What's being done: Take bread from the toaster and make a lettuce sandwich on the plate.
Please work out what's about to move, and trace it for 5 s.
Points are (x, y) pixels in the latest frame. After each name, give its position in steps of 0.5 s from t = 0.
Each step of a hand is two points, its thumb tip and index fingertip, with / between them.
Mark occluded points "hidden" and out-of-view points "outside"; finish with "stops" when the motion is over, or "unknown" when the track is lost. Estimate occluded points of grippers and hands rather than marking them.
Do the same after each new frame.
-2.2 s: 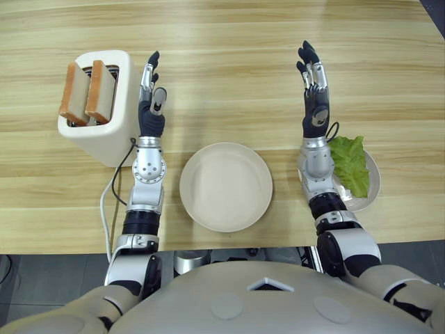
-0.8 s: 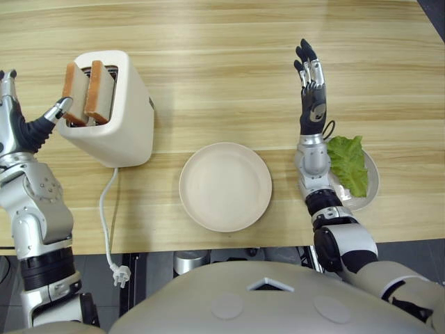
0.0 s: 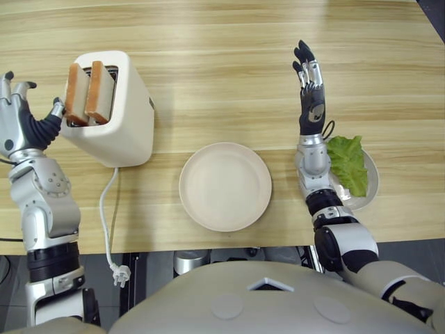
white bread slice: (79, 97) (82, 97) (81, 97) (76, 95) (75, 84) (71, 41) (160, 80) (229, 152) (232, 177) (228, 184) (228, 184)
white bread slice: (102, 95) (102, 95) (102, 95) (99, 95) (100, 95) (103, 93) (102, 95) (98, 100) stops
green lettuce leaf: (348, 164) (348, 164) (348, 164) (348, 164) (348, 164) (348, 164) (348, 164) (345, 162) (342, 159) (341, 157) (331, 152)
glossy greyish plate: (339, 175) (339, 175) (339, 175) (339, 175) (339, 175) (340, 175) (341, 175) (338, 174) (339, 167) (343, 158) (345, 158)
left robot hand: (58, 99)/(35, 85) (65, 99)/(42, 85) (75, 99)/(45, 81) (75, 102)/(54, 88) (72, 91)/(61, 80) (51, 33)/(39, 28) (139, 58)/(134, 52) (217, 129)/(218, 121) (225, 153)/(222, 143) (227, 158)/(218, 141) (224, 148)/(212, 123)
right robot hand: (318, 109)/(301, 42) (314, 110)/(297, 44) (311, 110)/(295, 45) (311, 111)/(294, 45) (310, 111)/(293, 45) (325, 107)/(312, 36) (354, 139)/(362, 81) (357, 171)/(375, 127) (346, 176)/(359, 143) (339, 175)/(343, 157) (337, 162)/(335, 152)

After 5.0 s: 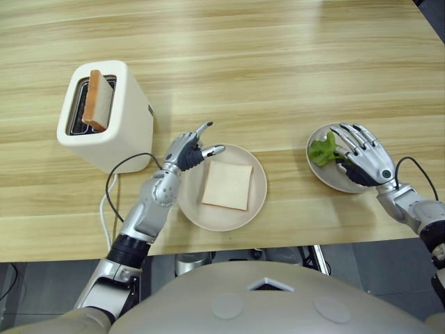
white bread slice: (99, 103) (97, 99) (97, 99) (97, 99) (97, 99) (96, 99) (101, 89) (132, 49) (167, 70) (203, 130) (233, 178)
green lettuce leaf: (331, 152) (309, 130) (246, 137) (219, 179) (220, 183) stops
left robot hand: (224, 148)/(212, 123) (198, 104)/(178, 67) (157, 70)/(125, 17) (86, 56)/(39, 7) (84, 69)/(41, 34) (108, 96)/(75, 75) (102, 93)/(84, 79) (123, 33)/(99, 23) (156, 46)/(135, 37) (197, 109)/(187, 99) (230, 160)/(229, 148)
right robot hand: (337, 162)/(335, 152) (317, 137)/(315, 123) (256, 141)/(250, 128) (226, 182)/(217, 171) (231, 196)/(214, 171) (242, 187)/(217, 136) (249, 176)/(227, 119) (262, 160)/(248, 94) (276, 151)/(265, 82) (290, 148)/(279, 81) (296, 155)/(282, 90)

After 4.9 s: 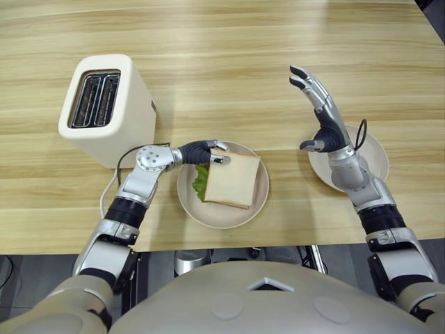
white bread slice: (230, 184) (230, 184) (230, 184) (230, 184) (230, 186) (232, 182) (235, 181) (235, 181) (249, 145) (243, 111) (247, 102)
white bread slice: (233, 178) (234, 179) (235, 180) (234, 180) (235, 182) (238, 175) (241, 175) (241, 175) (256, 143) (248, 109) (253, 99)
green lettuce leaf: (222, 182) (222, 182) (222, 182) (222, 182) (222, 180) (225, 176) (229, 174) (229, 174) (245, 138) (238, 106) (242, 96)
round beige plate: (223, 185) (223, 185) (223, 185) (223, 185) (223, 186) (226, 182) (231, 182) (231, 182) (247, 143) (239, 110) (244, 100)
glossy greyish plate: (349, 160) (349, 160) (348, 160) (346, 160) (346, 160) (349, 162) (353, 166) (353, 166) (348, 164) (350, 164) (356, 167)
left robot hand: (229, 160)/(228, 148) (232, 161)/(231, 149) (231, 161)/(229, 150) (232, 155)/(229, 141) (232, 118)/(232, 88) (202, 95)/(185, 57) (189, 198)/(200, 191) (188, 226)/(195, 219) (204, 174)/(211, 166) (212, 150)/(217, 142) (226, 131)/(226, 115)
right robot hand: (301, 146)/(291, 79) (276, 192)/(248, 136) (252, 230)/(216, 186) (246, 234)/(212, 196) (246, 230)/(213, 194) (256, 189)/(229, 151) (275, 201)/(272, 197) (270, 241)/(266, 239) (254, 204)/(248, 199) (245, 156)/(241, 151) (246, 149)/(238, 139)

